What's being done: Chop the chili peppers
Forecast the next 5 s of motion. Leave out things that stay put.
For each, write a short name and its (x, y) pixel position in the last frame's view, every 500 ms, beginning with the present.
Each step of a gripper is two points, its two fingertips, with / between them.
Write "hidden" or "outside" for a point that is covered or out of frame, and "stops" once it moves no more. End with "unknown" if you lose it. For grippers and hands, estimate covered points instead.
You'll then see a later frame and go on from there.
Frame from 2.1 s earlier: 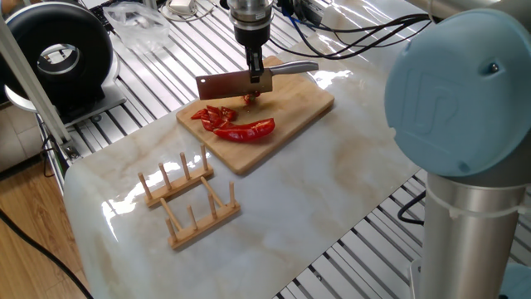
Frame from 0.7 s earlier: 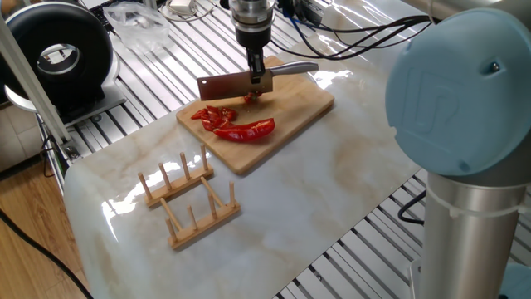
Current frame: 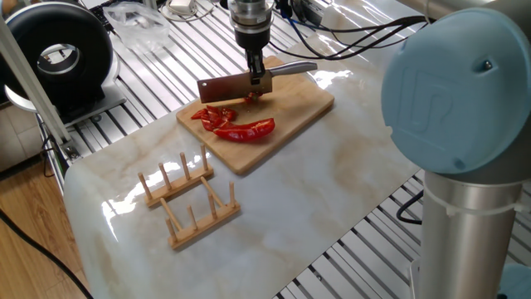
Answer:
steel cleaver: (252, 81) (252, 82) (251, 82) (251, 83) (250, 85) (250, 86) (246, 84) (246, 84) (241, 85) stops
gripper: (254, 84)/(254, 83) (255, 84)/(255, 84) (254, 85)/(254, 84) (253, 87)/(253, 86) (251, 88)/(251, 87) (254, 86)/(253, 85) (249, 86)/(249, 85) (244, 88)/(243, 88) (237, 90)/(237, 89) (240, 88)/(240, 87) (243, 88)/(243, 87)

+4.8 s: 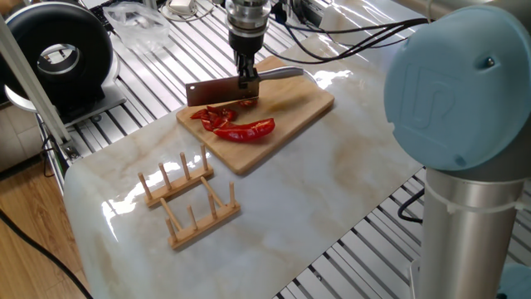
steel cleaver: (239, 86) (238, 83) (237, 80) (231, 76) (224, 72) (220, 71) (221, 74) (230, 72) (238, 69) stops
red chili chunk: hidden hidden (242, 93) (242, 93) (242, 92) (243, 92) (244, 92) (248, 90) (254, 87) stops
gripper: (242, 88)/(242, 88) (244, 84)/(244, 83) (243, 83)/(243, 82) (234, 80)/(234, 79) (225, 72)/(225, 72) (223, 74)/(222, 74) (225, 76)/(224, 76) (233, 74)/(233, 74) (243, 70)/(243, 70) (242, 70)/(242, 70) (238, 72)/(238, 71)

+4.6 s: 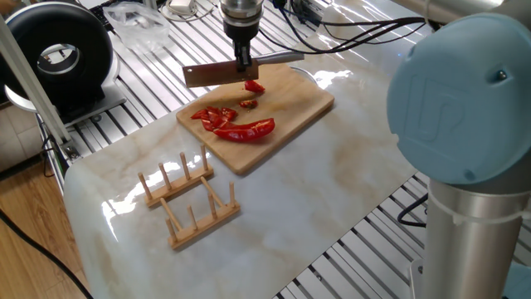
steel cleaver: (237, 70) (234, 69) (232, 68) (229, 66) (227, 62) (227, 69) (220, 75) stops
red chili chunk: (255, 86) (252, 88) (248, 90) (246, 91) (246, 91) (246, 92) (242, 96) stops
gripper: (241, 71)/(241, 71) (236, 72)/(236, 72) (232, 75)/(232, 74) (233, 66)/(233, 66) (230, 65)/(230, 65) (228, 73)/(228, 73) (222, 78)/(222, 77) (220, 81)/(220, 81) (224, 78)/(224, 77) (224, 80)/(224, 79) (223, 83)/(223, 83)

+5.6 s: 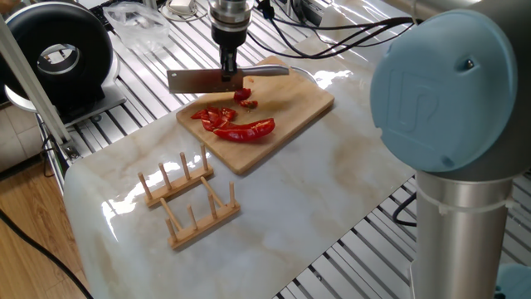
steel cleaver: (222, 78) (224, 75) (226, 73) (225, 75) (220, 73) (215, 69) (216, 77) (213, 83) (212, 71) (207, 76) (214, 81)
red chili chunk: (242, 95) (243, 90) (245, 86) (243, 90) (238, 90) (232, 86) (234, 93) (231, 101) (229, 89) (222, 96) (231, 101)
gripper: (226, 80)/(226, 80) (228, 77)/(228, 77) (229, 75)/(229, 75) (227, 78)/(227, 78) (224, 79)/(224, 79) (218, 73)/(218, 73) (218, 82)/(218, 82) (216, 88)/(216, 87) (215, 75)/(215, 75) (209, 80)/(209, 80) (220, 90)/(220, 90)

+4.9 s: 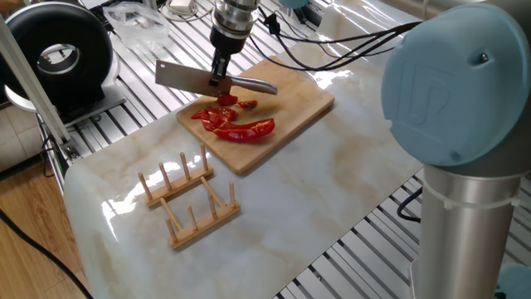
steel cleaver: (211, 81) (225, 83) (226, 80) (216, 71) (231, 70) (237, 68) (237, 67) (229, 69) (223, 74) (227, 79) (234, 86)
wooden cutting board: (255, 114) (264, 118) stops
red chili chunk: (227, 100) (243, 102) (245, 97) (234, 89) (249, 87) (255, 86) (254, 85) (246, 88) (238, 95) (241, 101) (248, 107)
small chili stem piece: (247, 104) (257, 109) (259, 110) stops
long red chili pepper: (246, 131) (256, 136) stops
pile of chili slices: (214, 117) (223, 122) stops
gripper: (217, 89)/(217, 88) (229, 88)/(229, 87) (224, 81)/(224, 81) (212, 75)/(212, 75) (236, 73)/(236, 73) (240, 70)/(240, 70) (237, 70)/(237, 70) (229, 74)/(229, 74) (222, 79)/(222, 79) (225, 85)/(225, 85) (235, 91)/(236, 91)

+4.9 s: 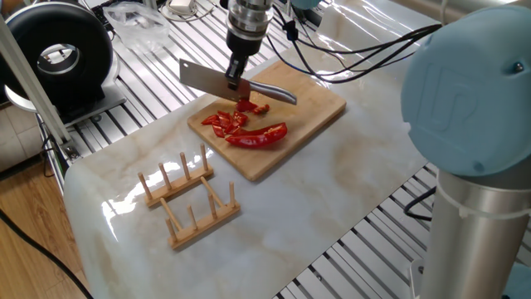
steel cleaver: (232, 85) (239, 89) (246, 92) (245, 91) (244, 90) (245, 94) (248, 99) (250, 101) (250, 102) (248, 103) (245, 102)
red chili chunk: (246, 106) (253, 110) (261, 114) (259, 113) (258, 113) (258, 117) (261, 122) (262, 125) (263, 127) (261, 130) (258, 130)
small chili stem piece: (261, 110) (268, 112) (275, 115) stops
gripper: (232, 89)/(232, 88) (238, 93)/(239, 93) (244, 96)/(244, 95) (242, 94)/(242, 94) (241, 94)/(242, 94) (243, 96)/(243, 96) (246, 102)/(246, 102) (249, 104)/(249, 104) (249, 106)/(249, 106) (247, 108)/(247, 107) (242, 108)/(242, 107)

